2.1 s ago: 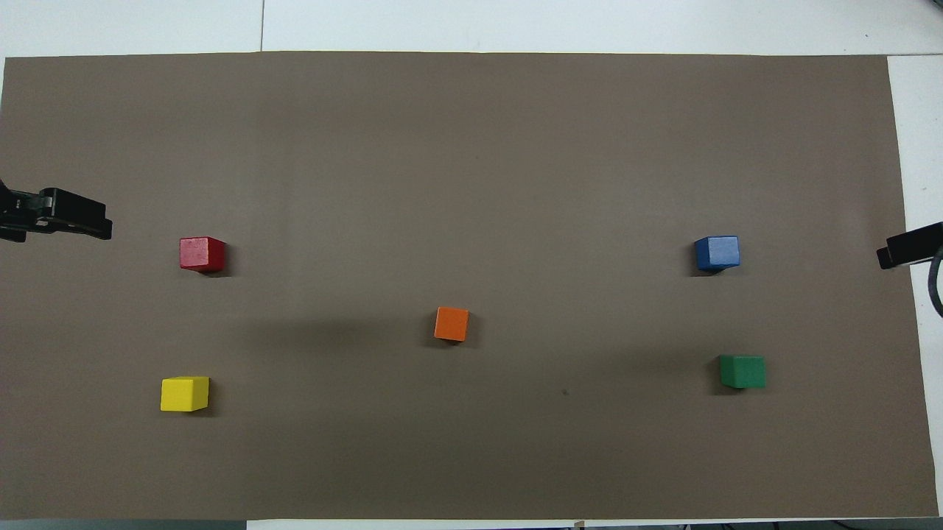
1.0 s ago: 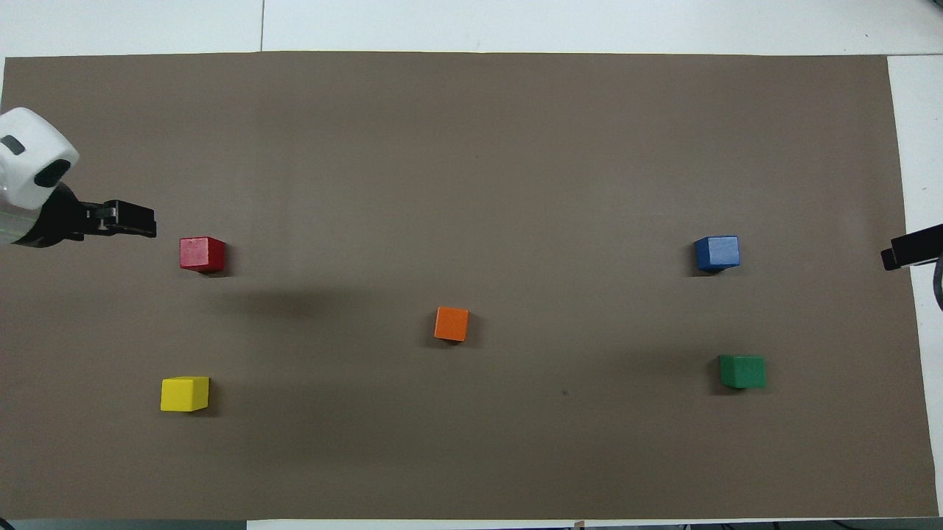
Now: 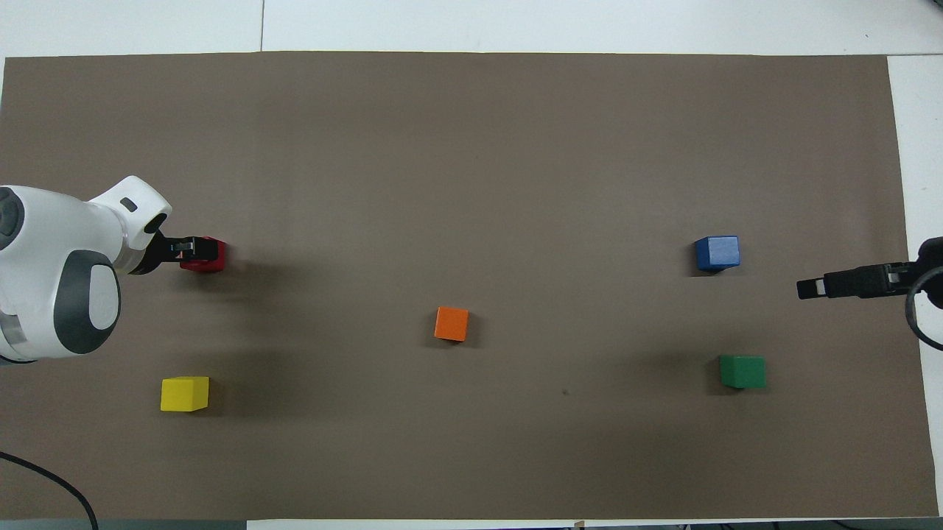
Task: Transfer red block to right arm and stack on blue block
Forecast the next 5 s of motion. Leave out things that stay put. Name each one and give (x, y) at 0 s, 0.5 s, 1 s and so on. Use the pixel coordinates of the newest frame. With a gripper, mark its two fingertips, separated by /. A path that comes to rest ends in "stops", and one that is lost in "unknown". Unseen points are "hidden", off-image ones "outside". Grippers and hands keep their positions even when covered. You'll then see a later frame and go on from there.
red block: (202, 255) (202, 255) (202, 255) (204, 252) (224, 246) (266, 265) (360, 273) (421, 271) (437, 291) (450, 306) (457, 311)
robot's left gripper: (214, 253)/(161, 257) (217, 253)/(164, 257) (220, 256)/(177, 259) (221, 251)/(192, 258) (233, 235)/(204, 253) (285, 244)/(266, 281) (381, 256)/(378, 301) (437, 253)/(452, 295) (443, 263)/(455, 304) (454, 288)/(463, 330) (461, 290)/(470, 331)
robot's right gripper: (824, 286)/(792, 290) (756, 273)/(758, 272) (690, 295)/(719, 294) (654, 305)/(714, 299) (604, 305)/(675, 294) (552, 286)/(619, 280) (493, 291)/(548, 285) (465, 293)/(512, 290) (444, 315)/(490, 290) (434, 315)/(477, 287) (424, 317)/(462, 292)

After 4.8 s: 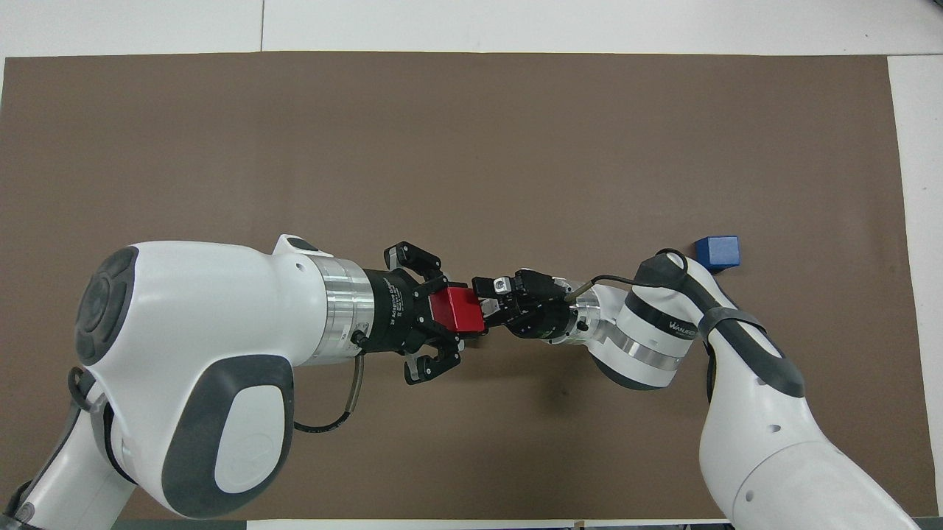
red block: (457, 311) (456, 311) (448, 312) (443, 312) (459, 301) (581, 286) (691, 291) (762, 277) (772, 254) (751, 240) (731, 237)
robot's left gripper: (462, 289)/(471, 331) (459, 292)/(468, 334) (458, 292)/(467, 334) (388, 264)/(395, 343) (245, 236)/(232, 310) (173, 244)/(115, 295) (125, 218)/(42, 239) (160, 213)/(81, 227) (181, 215)/(103, 228) (179, 242)/(99, 254) (172, 241)/(96, 251)
robot's right gripper: (430, 315)/(473, 287) (420, 316)/(447, 300) (419, 316)/(446, 301) (417, 311)/(442, 296) (453, 288)/(466, 273) (565, 284)/(559, 272) (691, 287)/(666, 287) (777, 267)/(741, 272) (785, 247)/(747, 247) (767, 233)/(731, 231) (741, 230)/(707, 228)

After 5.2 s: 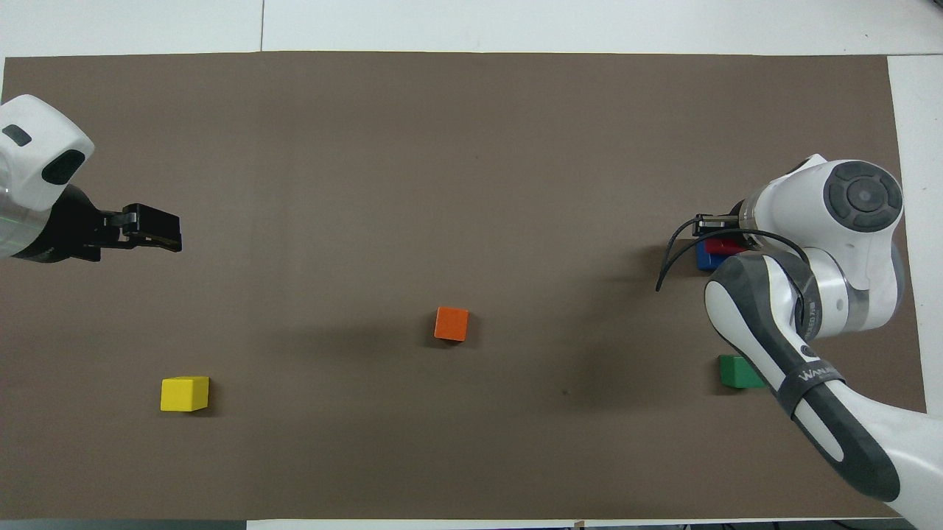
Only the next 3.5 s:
robot's right gripper: (739, 232)/(704, 230) (738, 233)/(704, 231) (746, 235)/(698, 232) (759, 232)/(702, 228) (818, 209)/(749, 208) (916, 263)/(835, 271) (935, 254)/(855, 261) (942, 234)/(859, 242)

